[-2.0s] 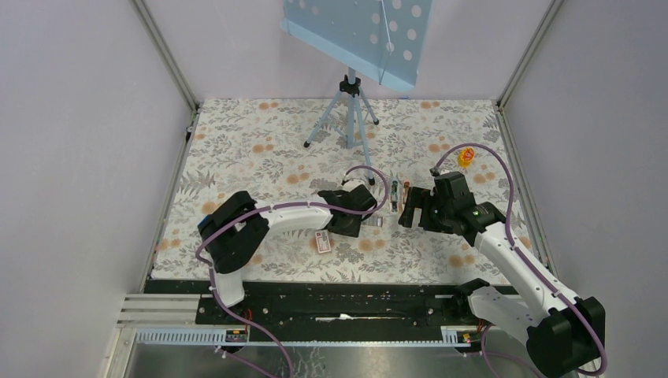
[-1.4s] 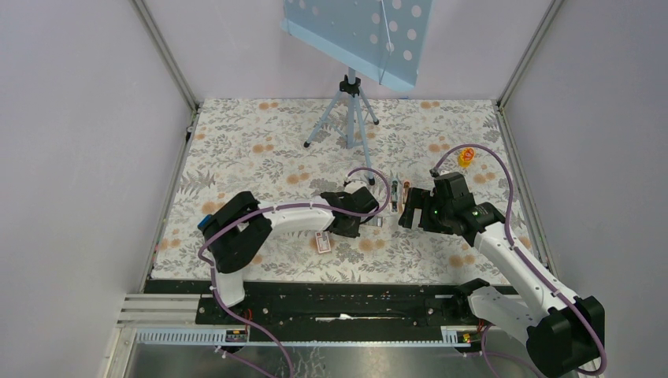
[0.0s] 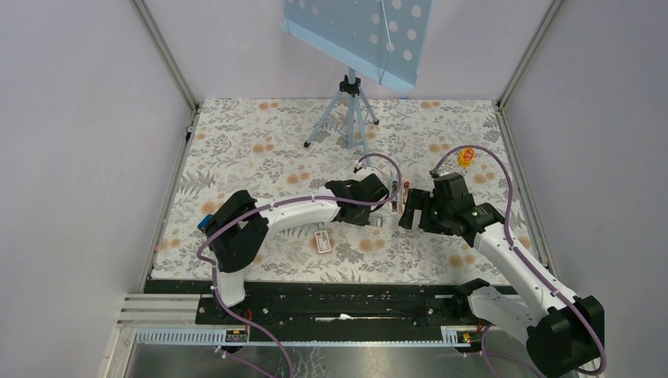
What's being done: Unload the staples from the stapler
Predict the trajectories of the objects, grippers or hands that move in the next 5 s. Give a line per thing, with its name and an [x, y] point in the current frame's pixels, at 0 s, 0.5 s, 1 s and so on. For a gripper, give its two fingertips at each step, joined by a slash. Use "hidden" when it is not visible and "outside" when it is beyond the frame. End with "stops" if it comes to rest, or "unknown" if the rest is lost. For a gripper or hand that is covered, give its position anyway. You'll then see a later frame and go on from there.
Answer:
robot's left gripper: [357, 218]/[360, 219] [364, 217]/[367, 218] [368, 221]/[371, 222] [370, 221]/[373, 222] [372, 220]/[375, 221] [369, 219]/[377, 222] [373, 209]/[383, 212] [320, 178]/[332, 178] [308, 206]/[323, 205] [317, 220]/[331, 222] [315, 225]/[327, 228]
robot's right gripper: [400, 223]/[427, 227] [400, 223]/[427, 227] [400, 223]/[427, 227] [400, 223]/[427, 227] [400, 223]/[427, 227] [400, 223]/[427, 227] [401, 223]/[428, 227] [403, 218]/[430, 222] [393, 219]/[419, 224] [384, 221]/[409, 226] [383, 220]/[409, 225]

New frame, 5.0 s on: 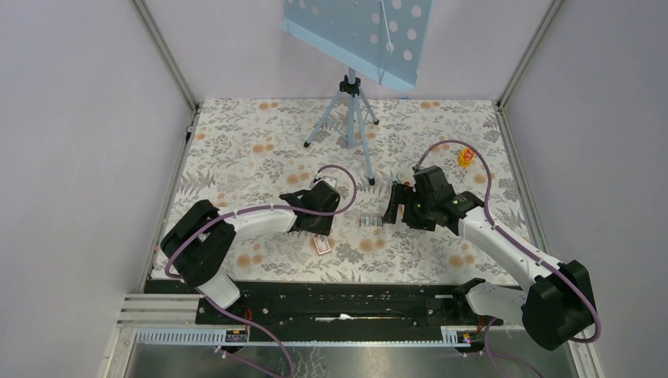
red and white staple box: [322, 243] [318, 246] [315, 253] [316, 253] [316, 253] [316, 253] [315, 252] [312, 251] [316, 244] [327, 231] [336, 226]
robot's left gripper: [314, 226]/[326, 229] [309, 230]/[317, 232] [301, 238]/[310, 239] [303, 239]/[312, 238] [300, 246]/[309, 244] [297, 243]/[306, 241] stops
robot's right gripper: [383, 220]/[409, 225] [383, 220]/[409, 225] [383, 219]/[408, 225] [351, 241]/[370, 245] [330, 250]/[340, 255] [325, 250]/[330, 253] [324, 250]/[326, 251] [322, 248]/[322, 248] [324, 243]/[324, 243] [339, 227]/[339, 227] [347, 224]/[347, 224]

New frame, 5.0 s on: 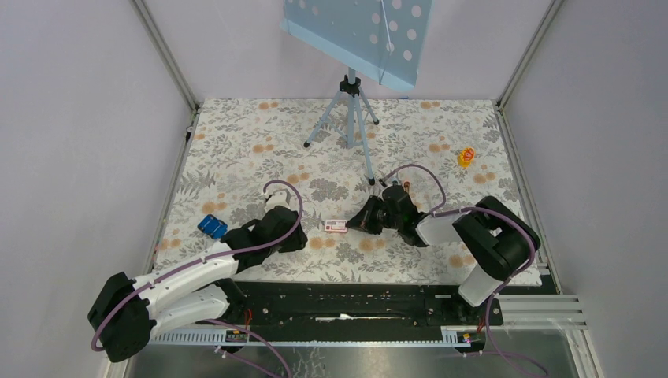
robot's left gripper: [297, 239]/[306, 237] [298, 239]/[307, 238] [307, 223]/[319, 222] [311, 218]/[325, 217] [312, 217]/[325, 216] [313, 218]/[326, 217] [315, 223]/[327, 222] [317, 223]/[329, 222] stops
robot's right gripper: [347, 224]/[347, 224] [352, 213]/[356, 214] [382, 217]/[386, 218] [381, 222]/[386, 223] [380, 222]/[384, 222] [381, 222]/[383, 222] [383, 222]/[383, 222] [383, 223]/[383, 223] [379, 227]/[379, 227] [376, 231]/[376, 231] [374, 230]/[374, 230]

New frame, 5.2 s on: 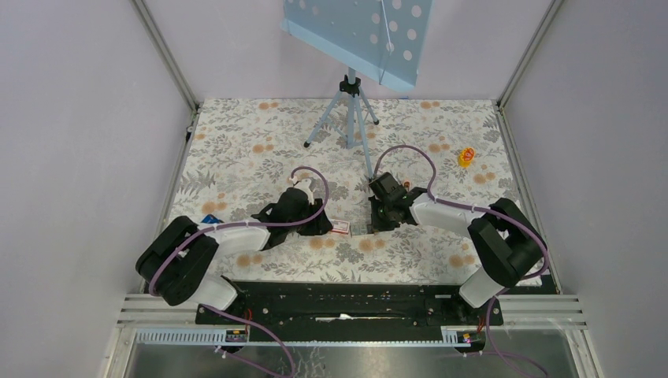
small tray of silver staples: [362, 228] [361, 227] [360, 227] [361, 225] [361, 224] [360, 224] [359, 223] [358, 223] [353, 223] [347, 223] [343, 223]
robot's right gripper: [373, 230]/[373, 230] [372, 229]/[372, 229] [371, 228]/[371, 228] [371, 225]/[371, 225] [371, 225]/[371, 225] [371, 224]/[371, 224] [369, 224]/[369, 224] [368, 225]/[368, 225] [362, 224]/[362, 224] [354, 225]/[354, 225] [351, 225]/[353, 225]

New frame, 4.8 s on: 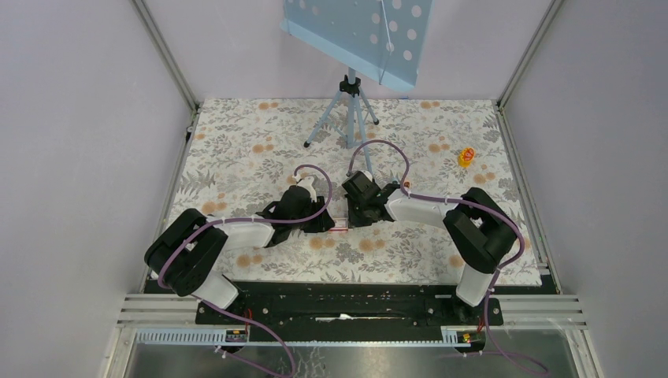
robot's left gripper: [327, 223]/[334, 223] [325, 224]/[335, 224] [319, 217]/[330, 217] [315, 225]/[321, 225] [321, 232]/[321, 232] [323, 229]/[323, 229] [323, 229]/[323, 229] [324, 229]/[324, 229] [316, 229]/[318, 229] [287, 205]/[302, 201] [269, 199]/[296, 192]
robot's right gripper: [352, 225]/[352, 225] [351, 222]/[354, 221] [358, 219]/[362, 219] [362, 226]/[363, 226] [361, 226]/[361, 226] [359, 227]/[359, 227] [353, 227]/[353, 227] [349, 228]/[349, 228] [366, 223]/[366, 223] [383, 211]/[384, 211] [404, 184]/[423, 192]

